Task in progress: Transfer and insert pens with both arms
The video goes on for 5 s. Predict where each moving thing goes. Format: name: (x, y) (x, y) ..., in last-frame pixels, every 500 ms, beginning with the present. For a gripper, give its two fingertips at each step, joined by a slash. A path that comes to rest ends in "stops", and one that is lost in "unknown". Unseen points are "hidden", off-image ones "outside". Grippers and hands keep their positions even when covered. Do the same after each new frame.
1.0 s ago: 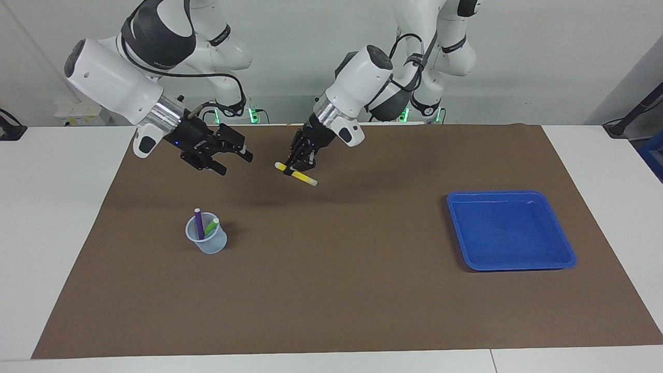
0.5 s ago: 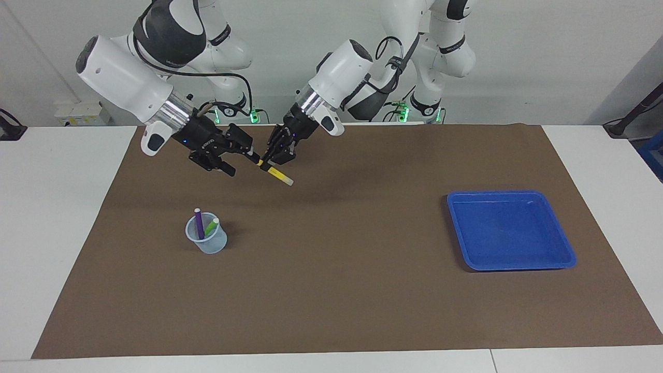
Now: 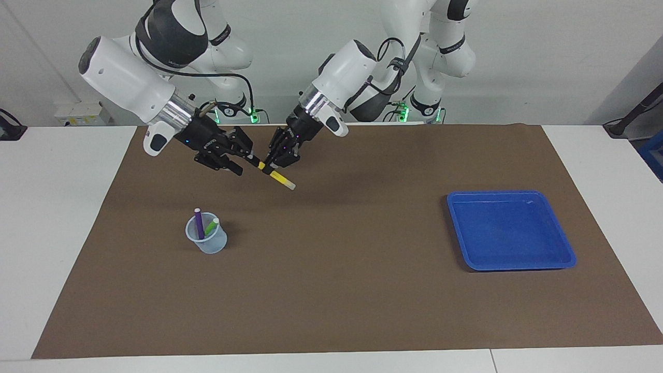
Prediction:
yellow pen: (277, 176) (269, 184) (267, 183) (266, 183) (265, 183) (265, 183) (265, 183) (265, 183) (254, 185) (221, 195) (196, 208)
robot's left gripper: (265, 173)/(263, 169) (259, 184)/(257, 179) (257, 182)/(256, 178) (255, 181)/(254, 177) (255, 181)/(254, 177) (255, 181)/(254, 177) (255, 181)/(254, 177) (254, 181)/(250, 166) (268, 187)/(261, 166) (323, 206)/(311, 180) (410, 223)/(397, 195)
robot's right gripper: (242, 172)/(257, 164) (246, 171)/(261, 162) (245, 172)/(258, 165) (245, 174)/(257, 168) (245, 175)/(256, 170) (246, 174)/(251, 172) (246, 174)/(251, 172) (246, 174)/(251, 171) (237, 177)/(242, 174) (211, 185)/(217, 183) (179, 198)/(186, 197)

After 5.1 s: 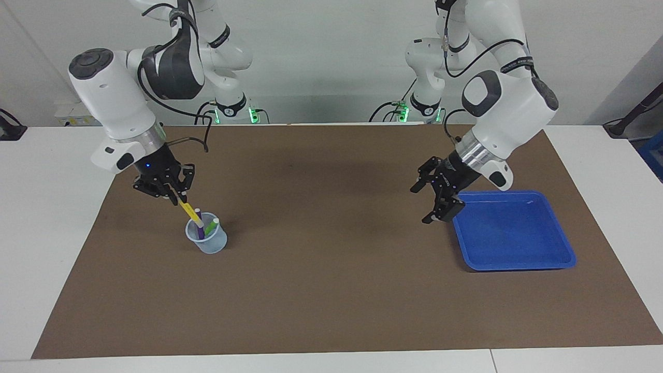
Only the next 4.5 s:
yellow pen: (191, 211) (195, 229) (205, 235) (201, 235) stops
robot's left gripper: (427, 222)/(415, 193) (458, 207)/(463, 183) (481, 191)/(501, 174) (495, 185)/(522, 174) (494, 183)/(522, 173) (497, 166)/(526, 158) (488, 156)/(519, 151) stops
robot's right gripper: (177, 202)/(184, 201) (181, 220)/(187, 219) (166, 226)/(198, 218) (147, 192)/(184, 184) (143, 167)/(181, 161) stops

